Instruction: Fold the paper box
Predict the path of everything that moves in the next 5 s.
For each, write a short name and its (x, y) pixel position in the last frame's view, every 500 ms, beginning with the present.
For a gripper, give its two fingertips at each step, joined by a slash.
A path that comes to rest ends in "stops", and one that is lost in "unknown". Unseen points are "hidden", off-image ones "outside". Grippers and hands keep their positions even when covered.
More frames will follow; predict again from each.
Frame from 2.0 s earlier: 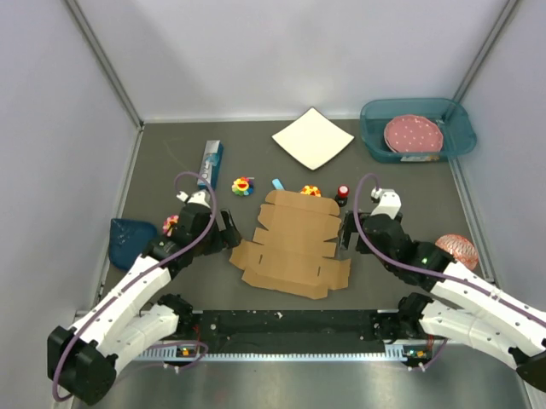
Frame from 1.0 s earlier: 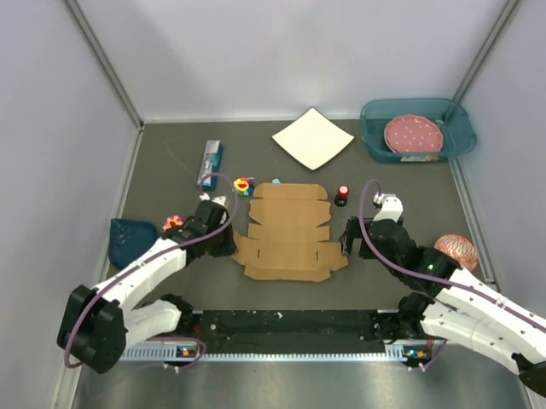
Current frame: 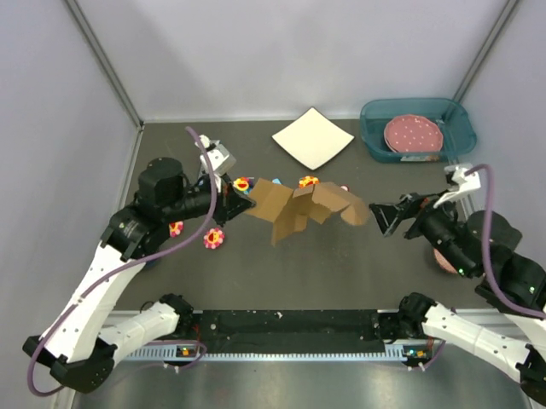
brown cardboard box blank: (304, 206) (317, 247) (333, 244) (345, 215) (341, 214) (340, 214) (341, 215) (329, 177) (320, 257) (290, 285) (290, 285)
robot's left gripper: (255, 203)/(255, 203) (273, 218)/(273, 218) (294, 219)/(294, 219) (291, 173)/(304, 188) (269, 190)/(294, 198) (281, 220)/(305, 219) (302, 225)/(304, 225) (303, 188)/(303, 188) (295, 225)/(295, 226) (277, 201)/(282, 204) (237, 231)/(260, 229)
robot's right gripper: (369, 201)/(399, 195) (390, 196)/(418, 188) (371, 208)/(400, 199) (362, 215)/(392, 206) (358, 213)/(390, 207) (357, 216)/(389, 210) (356, 216)/(387, 211) (365, 206)/(395, 200) (362, 211)/(389, 201) (357, 221)/(385, 209) (336, 233)/(364, 227)

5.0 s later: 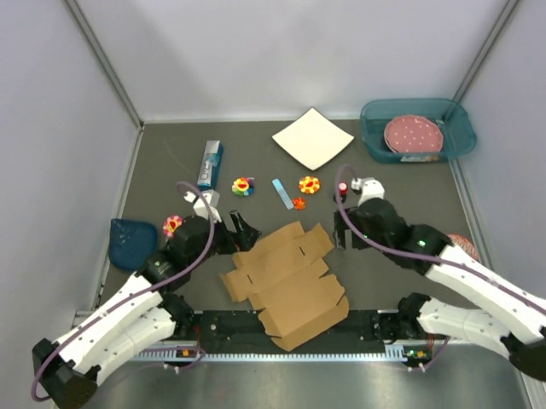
brown cardboard box blank: (290, 285) (290, 285) (290, 285) (292, 279) (297, 279) (302, 280) (305, 271) (308, 253) (308, 248) (304, 252) (301, 253)
robot's left gripper: (236, 233)/(259, 231) (226, 249)/(247, 242) (220, 245)/(242, 237) (211, 242)/(232, 231) (226, 250)/(252, 245) (239, 255)/(255, 255) (254, 248)/(254, 248) (261, 222)/(261, 222) (259, 226)/(259, 226) (260, 219)/(260, 219) (259, 220)/(259, 220)
robot's right gripper: (335, 234)/(362, 227) (314, 228)/(334, 224) (320, 227)/(325, 226) (334, 227)/(334, 227) (353, 242)/(353, 242) (359, 245)/(359, 245) (357, 245)/(365, 247) (344, 216)/(366, 215) (324, 207)/(345, 201) (308, 208)/(328, 199) (301, 212)/(318, 203)

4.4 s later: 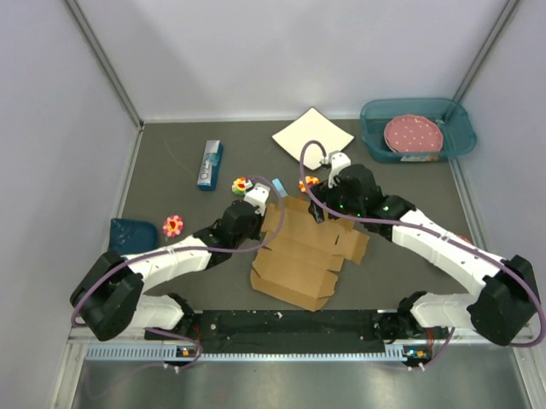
brown cardboard box blank: (305, 252) (302, 253) (299, 253) (288, 247) (288, 247) (291, 252) (295, 260) stops
robot's left gripper: (260, 220)/(260, 220) (259, 220)/(259, 220) (259, 220)/(259, 220) (258, 220)/(258, 220) (249, 219)/(258, 221) (259, 212)/(263, 212) (271, 202)/(273, 202) (283, 216)/(285, 216) (257, 215)/(267, 215) (248, 240)/(259, 241) (253, 240)/(264, 241)
robot's right gripper: (310, 209)/(330, 200) (303, 215)/(320, 206) (294, 205)/(309, 196) (298, 206)/(299, 205) (305, 209)/(305, 209) (299, 209)/(299, 209) (300, 216)/(300, 216) stops

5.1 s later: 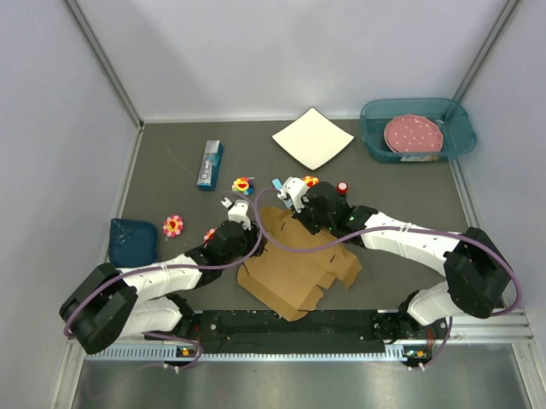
robot's left gripper: (255, 238)/(266, 239) (261, 240)/(267, 241) (277, 244)/(277, 244) (286, 258)/(290, 260) (279, 244)/(288, 249) (251, 228)/(264, 230) (236, 225)/(249, 223) (244, 222)/(256, 221) (242, 219)/(255, 219) (248, 225)/(261, 225) (259, 222)/(269, 223)

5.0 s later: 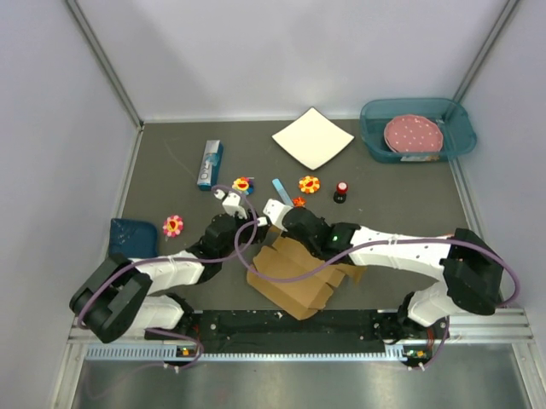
brown cardboard box blank: (303, 269) (306, 259) (307, 252) (307, 253) (306, 253) (306, 254) (306, 254) (307, 254) (308, 255) stops
robot's left gripper: (259, 222)/(270, 223) (266, 216)/(276, 218) (273, 212)/(283, 214) (270, 223)/(270, 223) (282, 242)/(282, 242) (273, 234)/(273, 234) (269, 228)/(271, 227) (271, 214)/(277, 213) (273, 216)/(280, 216) (278, 209)/(283, 210) (282, 212)/(282, 212)
robot's right gripper: (303, 219)/(303, 219) (312, 212)/(312, 212) (313, 217)/(313, 217) stops

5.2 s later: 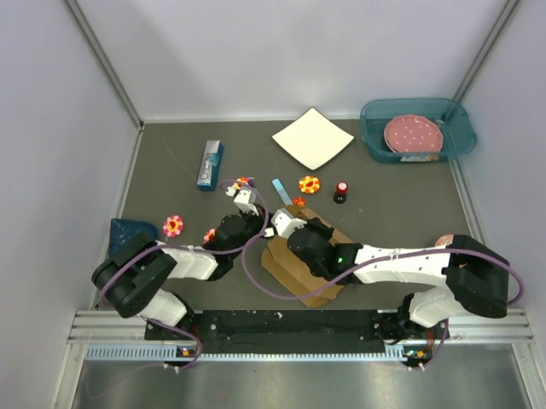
brown cardboard box blank: (310, 257) (312, 262) (314, 268) (318, 271) (316, 273) (314, 275) (311, 279) (311, 280) (311, 281) (313, 282) (315, 284)
robot's left gripper: (283, 215)/(283, 215) (290, 225)/(290, 225) (294, 234)/(294, 234) (295, 238)/(295, 238) (295, 240)/(295, 240) (290, 239)/(290, 239) (287, 245)/(287, 245) (287, 250)/(291, 251) (278, 240)/(282, 242) (286, 244)/(288, 244) (292, 248)/(293, 249)
robot's right gripper: (315, 218)/(315, 218) (317, 220)/(317, 220) (319, 227)/(319, 227) (321, 232)/(325, 228) (324, 233)/(324, 233) (320, 241)/(320, 241) (315, 245)/(315, 245) (314, 248)/(314, 248) (314, 249)/(314, 249) (318, 250)/(318, 250) (321, 251)/(321, 251)

